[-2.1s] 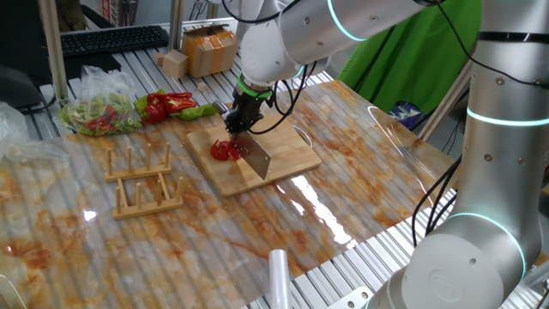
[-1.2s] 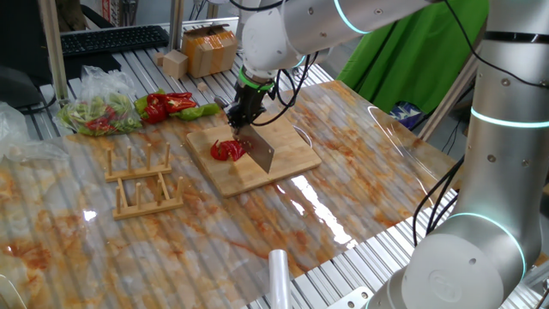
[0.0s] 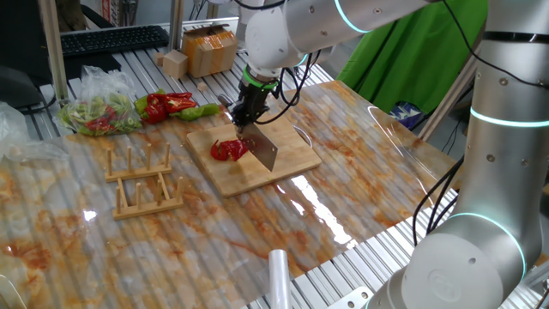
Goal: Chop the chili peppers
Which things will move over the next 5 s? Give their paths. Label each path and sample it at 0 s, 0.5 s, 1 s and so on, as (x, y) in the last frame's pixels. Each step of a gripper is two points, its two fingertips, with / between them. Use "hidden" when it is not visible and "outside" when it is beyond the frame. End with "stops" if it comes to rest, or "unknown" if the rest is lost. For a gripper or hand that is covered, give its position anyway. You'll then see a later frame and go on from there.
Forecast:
steel cleaver: (254, 140) (253, 143) (252, 146) (252, 148) (252, 150) (251, 152) (251, 149) (251, 146) stops

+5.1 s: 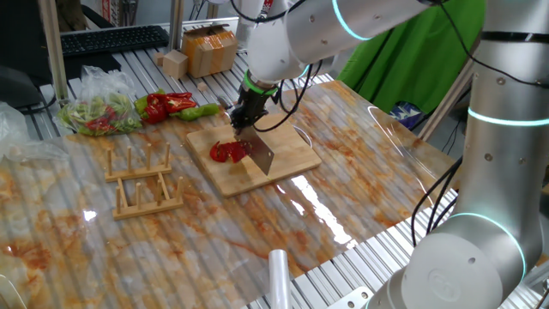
steel cleaver: (250, 142) (246, 144) (247, 145) (249, 145) (251, 146) (250, 149) stops
gripper: (237, 131)/(238, 131) (231, 135)/(232, 135) (232, 135)/(232, 135) (234, 134)/(234, 134) (236, 134)/(237, 134) (237, 138)/(237, 138) (235, 142)/(235, 142) (236, 142)/(236, 142) (237, 144)/(237, 144) (236, 144)/(237, 144) (234, 141)/(234, 141)

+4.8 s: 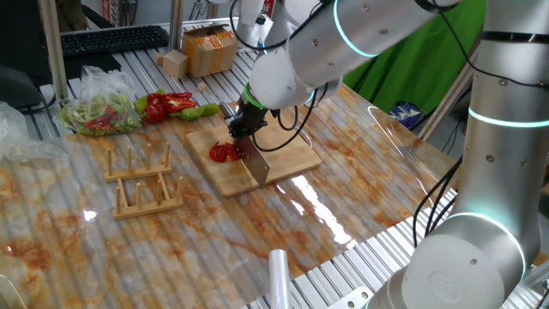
steel cleaver: (248, 154) (248, 149) (251, 145) (254, 143) (256, 142) (257, 144) (256, 147) (256, 149) stops
gripper: (234, 141)/(235, 141) (234, 139)/(234, 139) (236, 136)/(237, 135) (239, 132)/(239, 132) (242, 132)/(243, 132) (243, 132)/(243, 132) (240, 137)/(240, 137) stops

